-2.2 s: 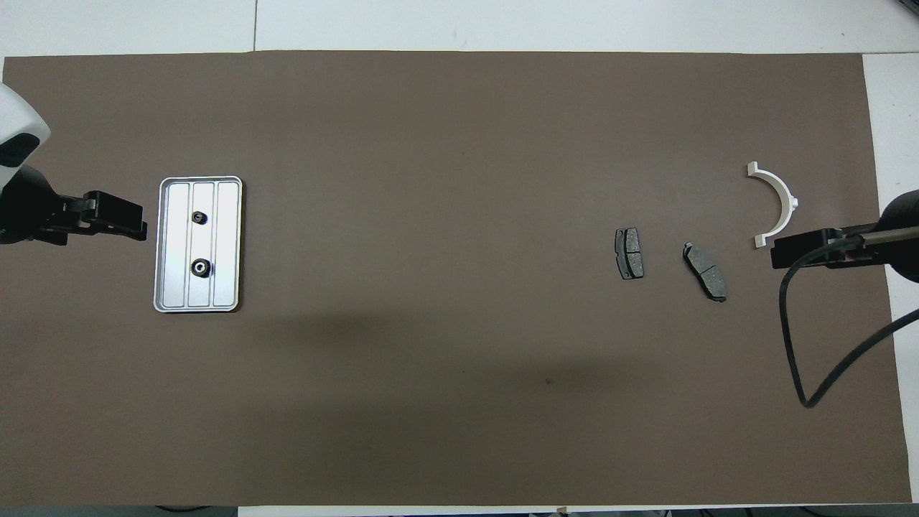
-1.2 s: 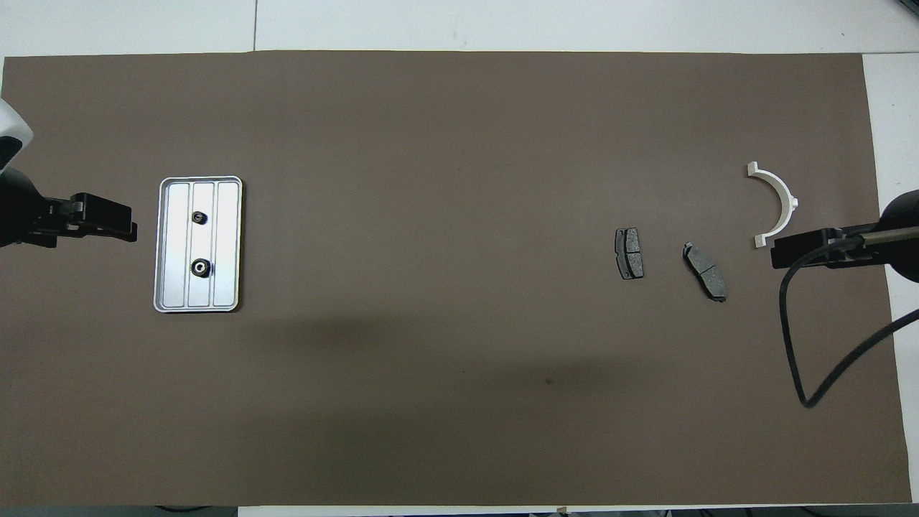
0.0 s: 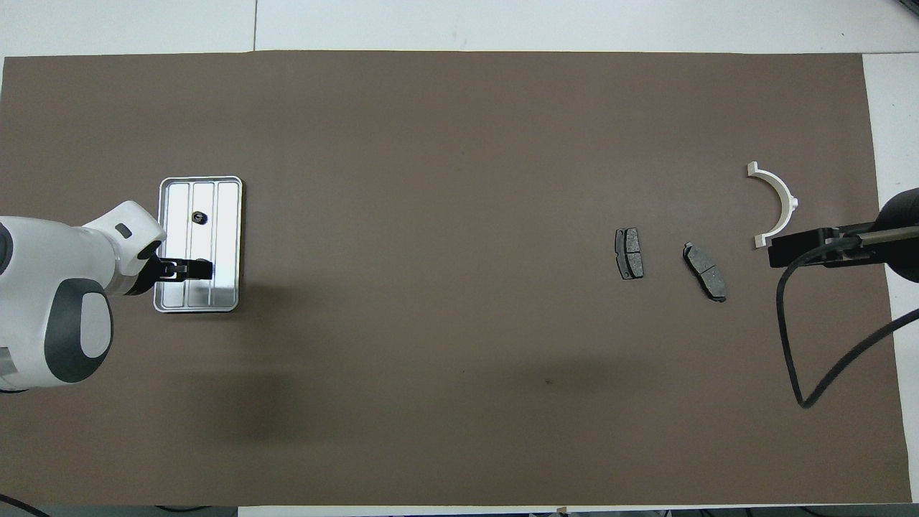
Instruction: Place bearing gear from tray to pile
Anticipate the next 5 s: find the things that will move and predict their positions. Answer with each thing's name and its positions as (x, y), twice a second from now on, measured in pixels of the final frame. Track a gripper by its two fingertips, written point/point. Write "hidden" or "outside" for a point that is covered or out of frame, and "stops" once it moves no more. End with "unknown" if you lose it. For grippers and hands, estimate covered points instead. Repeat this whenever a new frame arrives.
larger black bearing gear: (201, 267) (201, 267) (201, 267) (201, 267) (201, 267) (223, 259) (314, 231) hidden hidden (416, 264) (416, 264)
robot's left gripper: (204, 269)/(151, 270) (211, 271)/(161, 272) (213, 272)/(162, 272) (216, 271)/(166, 271) (213, 269)/(182, 269) (204, 257)/(185, 257) (352, 251)/(332, 255) (427, 265)/(409, 270) (427, 263)/(393, 272) (279, 213)/(219, 217) (206, 216)/(155, 215)
robot's right gripper: (860, 251)/(776, 256) (860, 250)/(776, 256) (862, 249)/(778, 254) (865, 248)/(780, 253) (868, 236)/(783, 241) (876, 234)/(790, 237) (873, 234)/(786, 238) (868, 245)/(784, 248) (790, 254)/(716, 256) (659, 250)/(599, 246) (536, 270)/(486, 254)

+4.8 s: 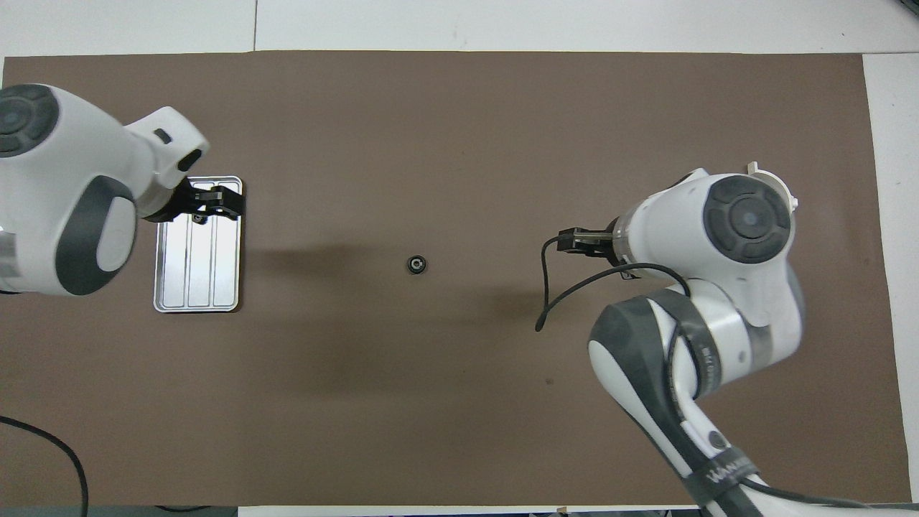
smaller black bearing gear: (200, 218) hidden hidden (200, 218) (201, 218) (181, 204) (237, 198) (271, 204) hidden hidden hidden
robot's left gripper: (186, 213)/(128, 212) (214, 223)/(167, 221) (206, 220)/(160, 218) (209, 219)/(173, 217) (201, 217)/(189, 217) (183, 207)/(170, 207) (275, 206)/(261, 207) (266, 205)/(251, 207) (380, 234)/(366, 237) (424, 244)/(412, 247) (430, 249)/(418, 253)
robot's right gripper: (572, 262)/(520, 249) (485, 276)/(436, 260) (452, 277)/(405, 262) (447, 284)/(402, 270) (443, 280)/(407, 268) (439, 261)/(418, 254) (437, 260)/(419, 254) (516, 214)/(497, 210) (664, 157)/(644, 159) (685, 164)/(667, 167) (689, 165)/(650, 172)

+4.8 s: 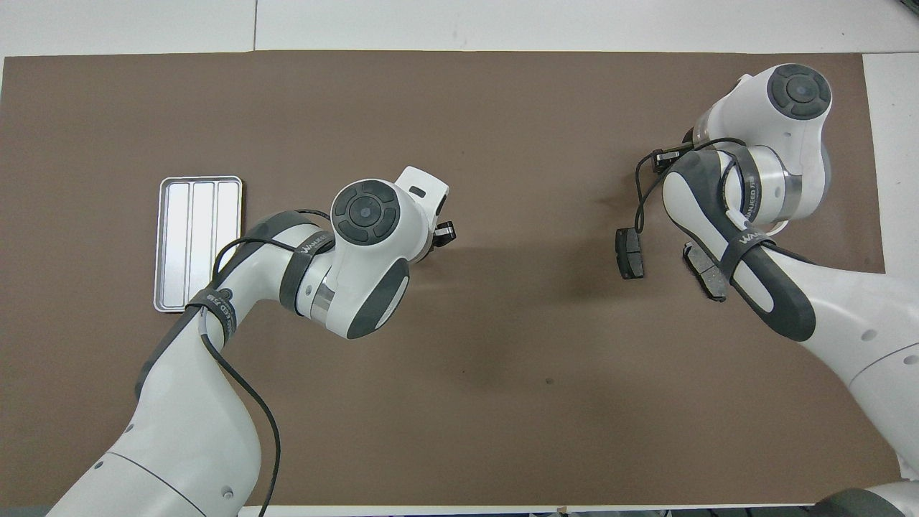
robot's left gripper: (427, 243)/(415, 247) (427, 254)/(415, 257) (427, 249)/(399, 257) (253, 156)/(193, 182) (68, 210)/outside (72, 230)/outside (81, 229)/outside (126, 229)/(47, 227) (142, 230)/(64, 226) (144, 229)/(67, 226) (152, 228)/(76, 226)
robot's right gripper: (687, 164)/(660, 168) (685, 163)/(633, 174) (636, 179)/(579, 183) (573, 208)/(518, 199) (470, 264)/(425, 242) (451, 270)/(408, 246) (439, 264)/(412, 249) (436, 257)/(425, 251) (590, 179)/(576, 177) (645, 173)/(632, 174) (636, 177)/(623, 178)

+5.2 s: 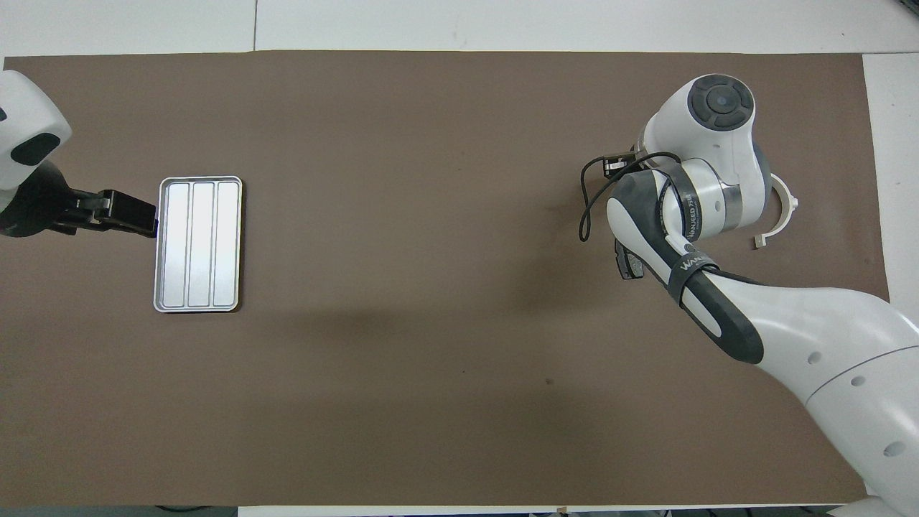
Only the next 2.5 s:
robot's left gripper: (154, 228)/(77, 226) (156, 230)/(79, 228) (155, 249)/(78, 247) (151, 247)/(73, 246) (144, 243)/(65, 242) (138, 243)/(58, 241)
robot's right gripper: (639, 177)/(620, 178) (666, 164)/(615, 167) (678, 162)/(625, 165) (714, 170)/(654, 170) (775, 202)/(702, 210) (833, 257)/(750, 269)

